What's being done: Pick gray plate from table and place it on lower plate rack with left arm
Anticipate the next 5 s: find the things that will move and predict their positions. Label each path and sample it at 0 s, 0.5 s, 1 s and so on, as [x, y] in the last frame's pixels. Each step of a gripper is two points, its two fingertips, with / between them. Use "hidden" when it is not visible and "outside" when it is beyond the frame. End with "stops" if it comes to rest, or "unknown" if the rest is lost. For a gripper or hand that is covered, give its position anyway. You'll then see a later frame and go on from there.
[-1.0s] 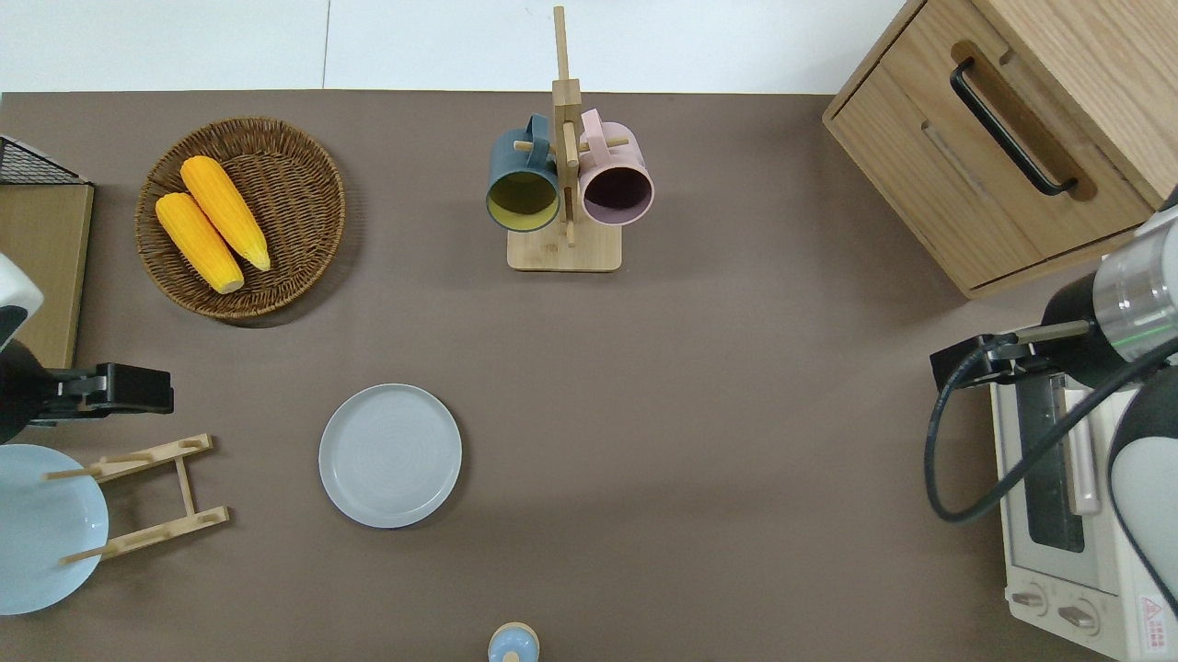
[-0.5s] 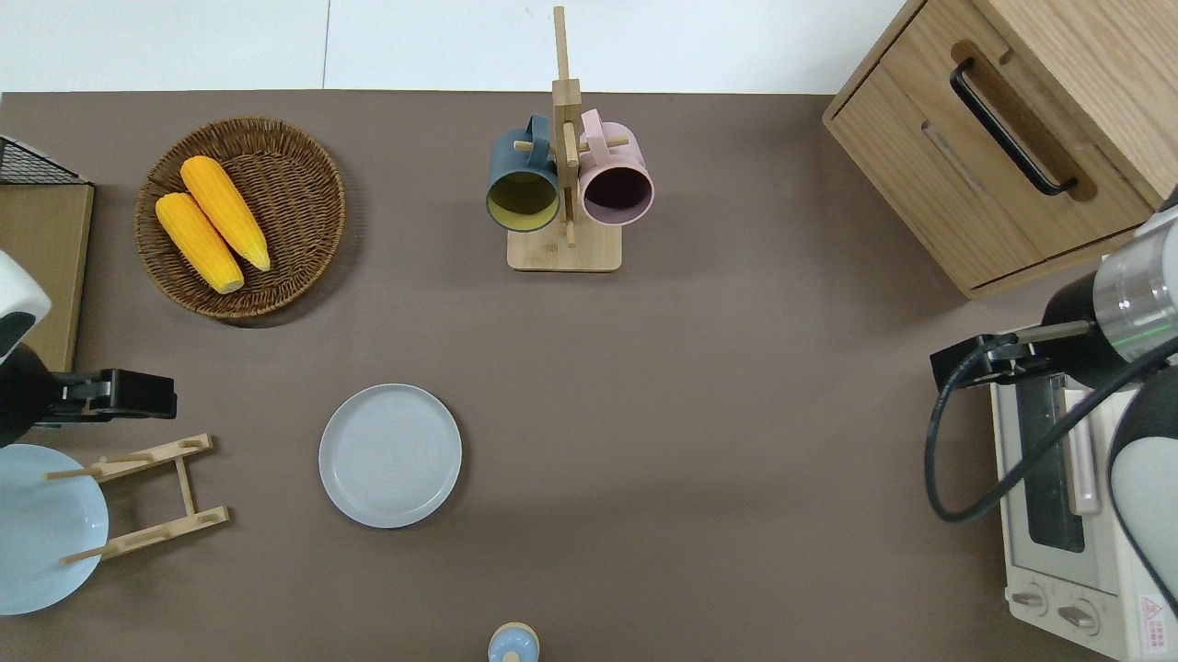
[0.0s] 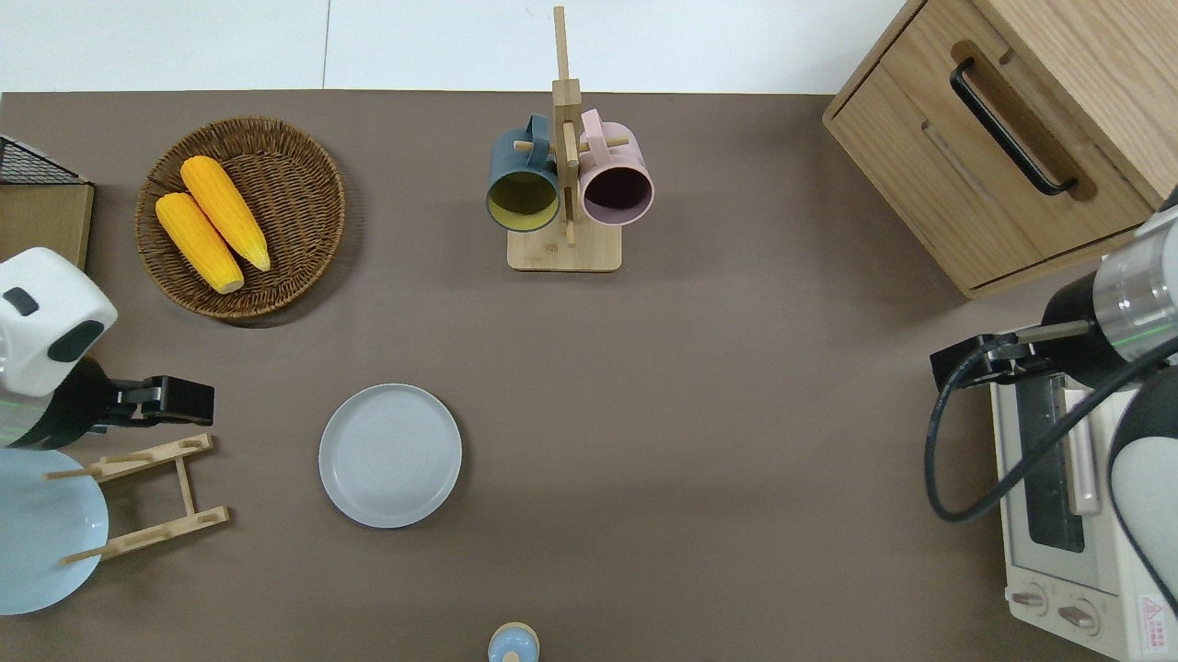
gray plate: [390, 456] [390, 456] [390, 456] [390, 456] [390, 456] [390, 456] [385, 451] [373, 438] [361, 426] [336, 421] [249, 441]
robot's left gripper: [204, 416]/[104, 424] [264, 422]/[179, 430] [316, 448]/[242, 459] [346, 465]/[276, 481] [352, 464]/[289, 482] [331, 475]/[323, 477] [329, 475]/[325, 476] [311, 460]/[307, 461] [283, 445]/[280, 446] [240, 446]/[237, 447] [101, 478]/[97, 479]

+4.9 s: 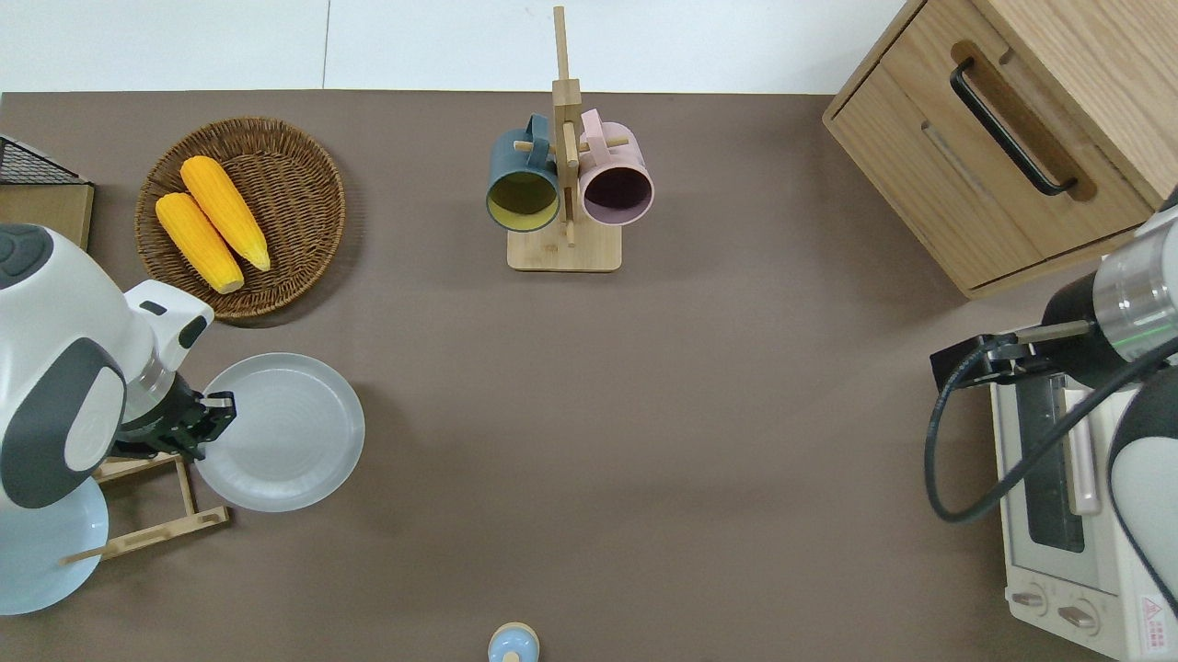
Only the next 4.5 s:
gray plate: [280, 432] [164, 467] [118, 478] [97, 485] [120, 491] [131, 495] stops
robot's left gripper: [138, 470]/[134, 471] [23, 485]/[19, 485] outside [25, 496]/[21, 497] [51, 496]/[3, 502] [97, 486]/outside [172, 450]/[72, 467] [228, 409]/[130, 432] [196, 357]/[87, 374] [139, 357]/[26, 368]

